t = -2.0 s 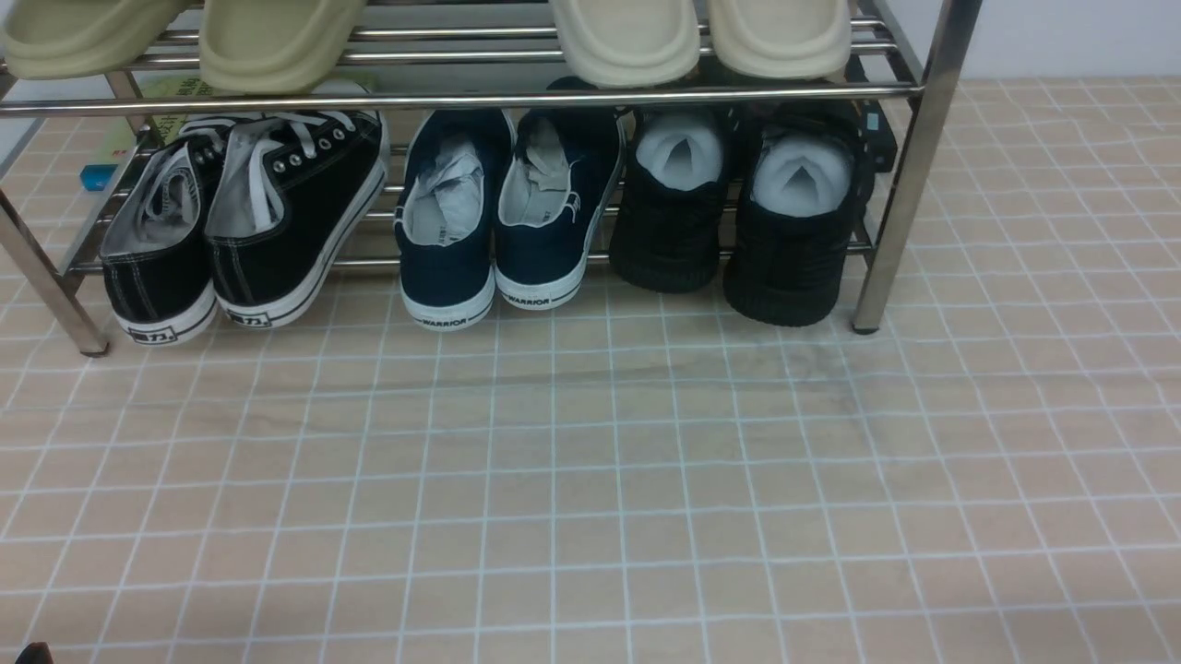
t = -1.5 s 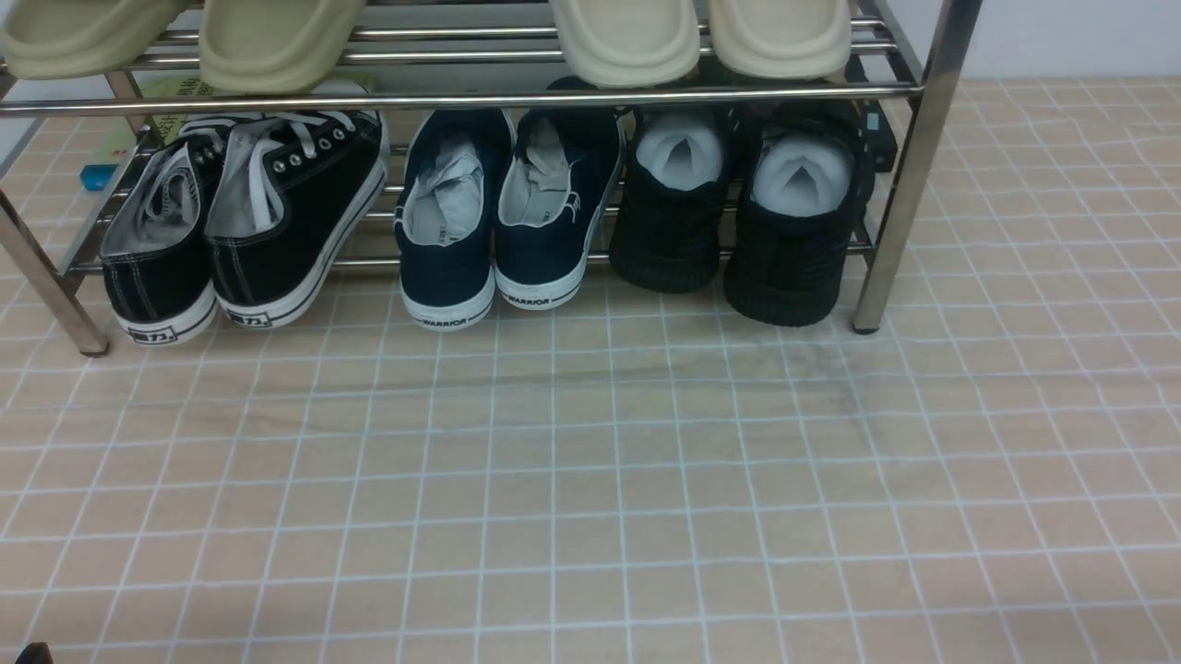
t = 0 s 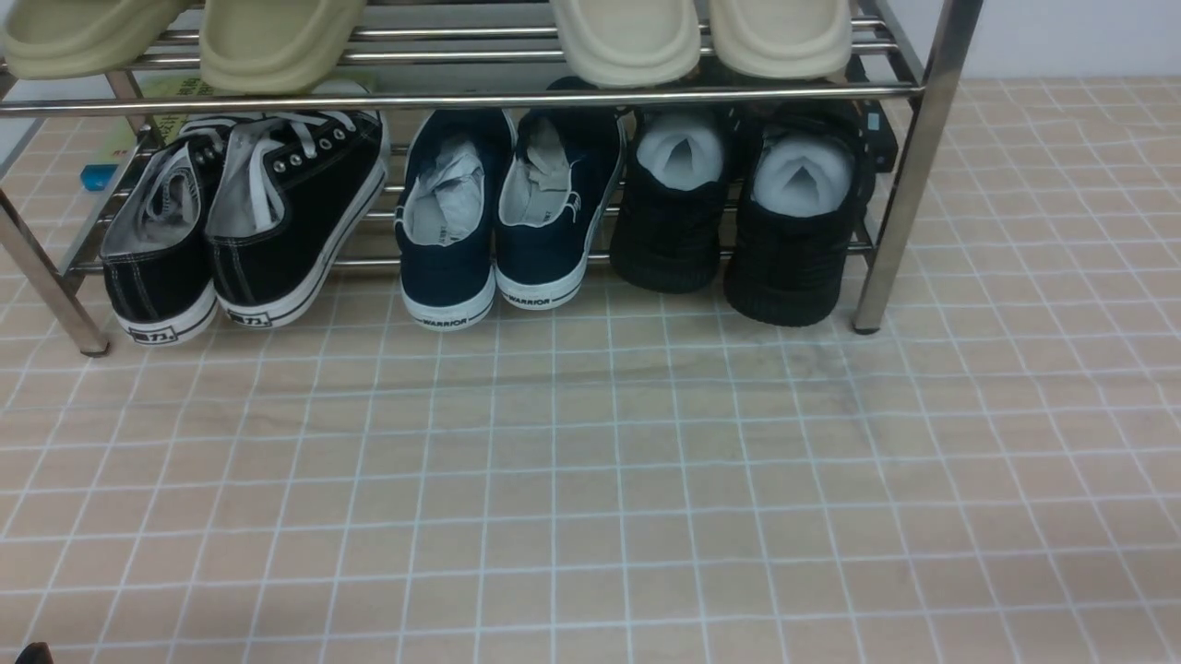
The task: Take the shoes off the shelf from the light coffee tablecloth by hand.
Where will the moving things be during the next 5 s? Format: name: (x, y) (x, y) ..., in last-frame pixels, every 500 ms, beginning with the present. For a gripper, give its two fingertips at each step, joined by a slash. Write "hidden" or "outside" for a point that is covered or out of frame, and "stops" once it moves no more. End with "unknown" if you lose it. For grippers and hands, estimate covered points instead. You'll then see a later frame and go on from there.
black mesh sneaker (left foot): (675, 177) (675, 177) (675, 177) (675, 177) (675, 177) (675, 177) (675, 177) (675, 177) (677, 180) (681, 189) (695, 195)
robot's right gripper: outside outside (799, 424)/(801, 424) (664, 263)/(670, 260) (605, 276)/(636, 262) (608, 170)/(656, 152) (612, 185)/(678, 158) (638, 235)/(697, 206) (658, 228)/(672, 220) (670, 216)/(685, 206) (700, 192)/(716, 181)

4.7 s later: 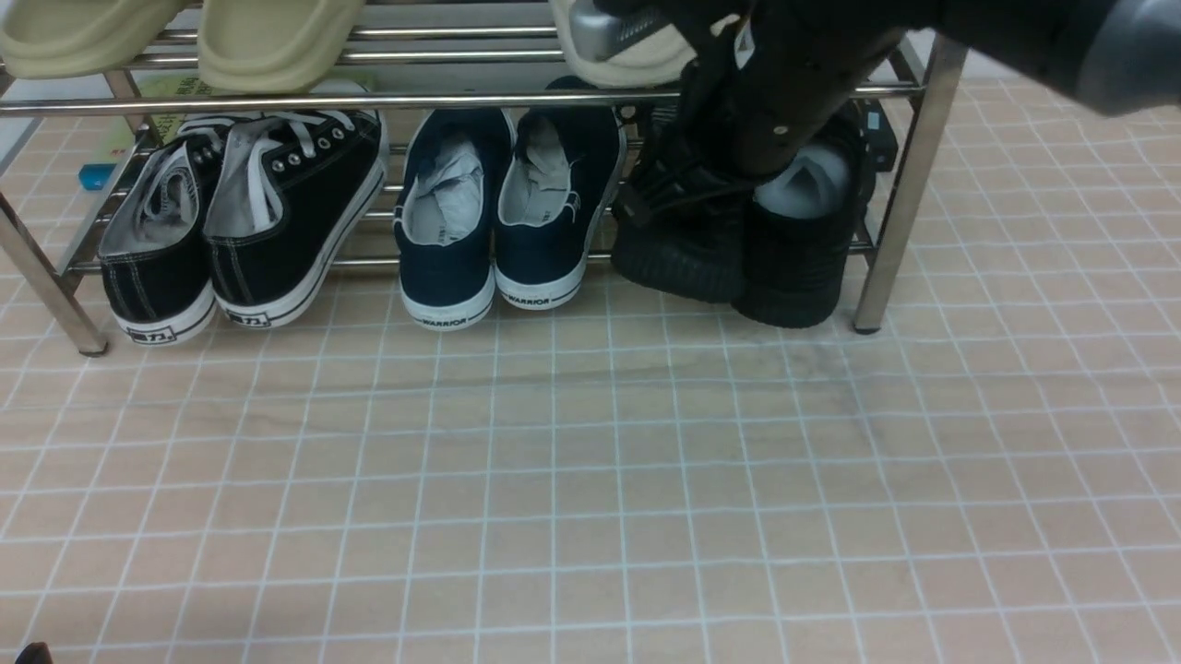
black mesh sneaker (left foot): (683, 192) (705, 197) (712, 187) (728, 296) (745, 445) (733, 427) (706, 486) (685, 533) stops
robot's right gripper: (676, 207)/(692, 196) (721, 190)/(737, 179) (756, 96)/(773, 84) (770, 269)/(784, 252) (791, 446)/(803, 426) (743, 431)/(755, 413) (691, 541)/(707, 520) (727, 531)/(765, 467) (756, 326)/(757, 325) (819, 280)/(857, 257) (758, 224)/(798, 205)

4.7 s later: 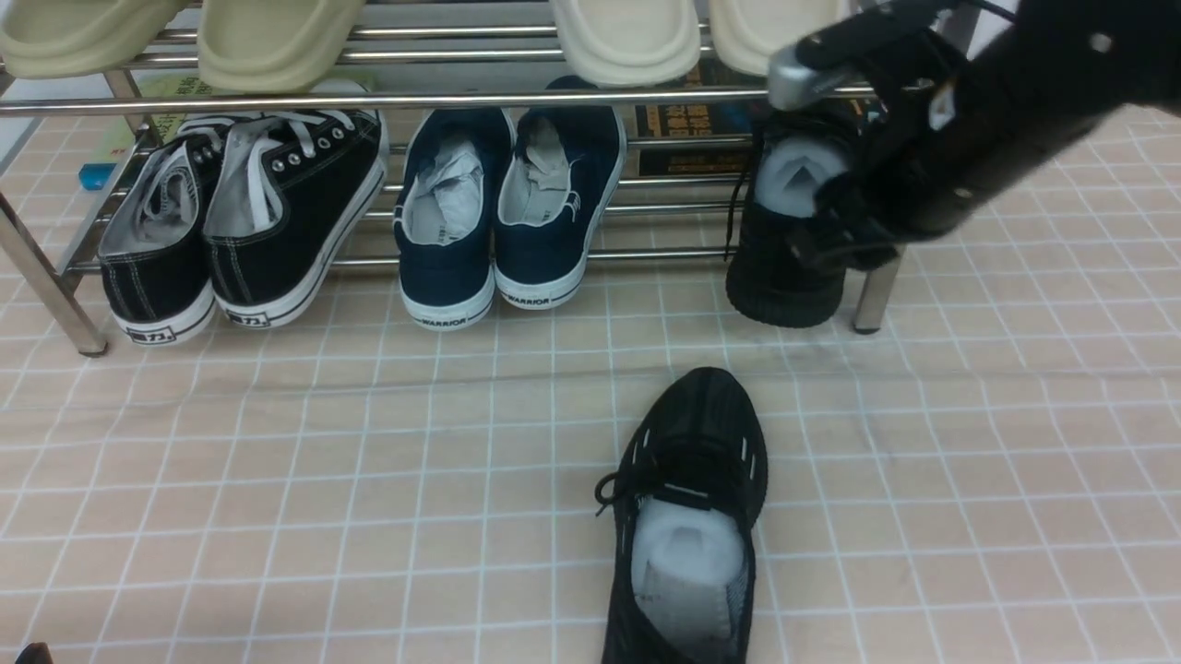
black mesh sneaker (right foot): (799, 197) (799, 197) (799, 197) (799, 205) (810, 217) (824, 235) (853, 331) (870, 426) (870, 458) (865, 478) (864, 518)
robot's right gripper: (813, 259)/(854, 237) (745, 228)/(791, 207) (744, 233)/(792, 209) (750, 261)/(776, 247) (786, 292)/(791, 290) (784, 243)/(789, 241) (872, 414)/(876, 412) (875, 456)/(878, 451) (852, 467)/(854, 463) (839, 495)/(843, 491) (855, 590)/(860, 584)

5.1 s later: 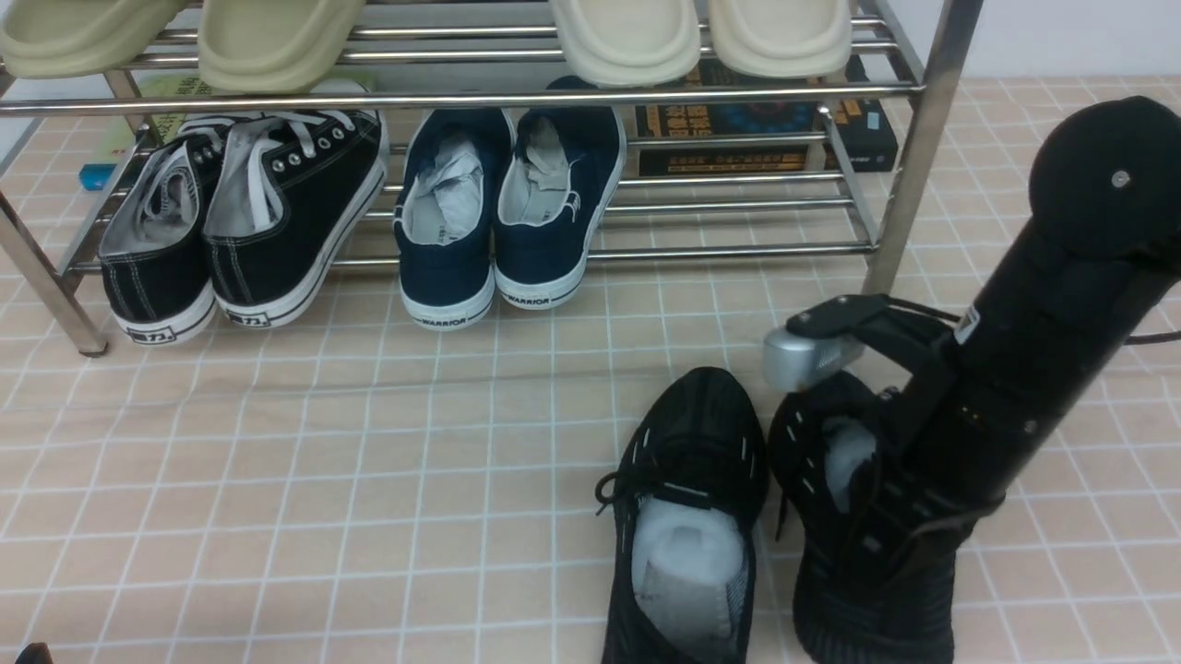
robot's right gripper: (850, 591)/(856, 584) (822, 601)/(852, 573) (983, 502)/(1007, 481) outside outside outside outside outside outside outside outside

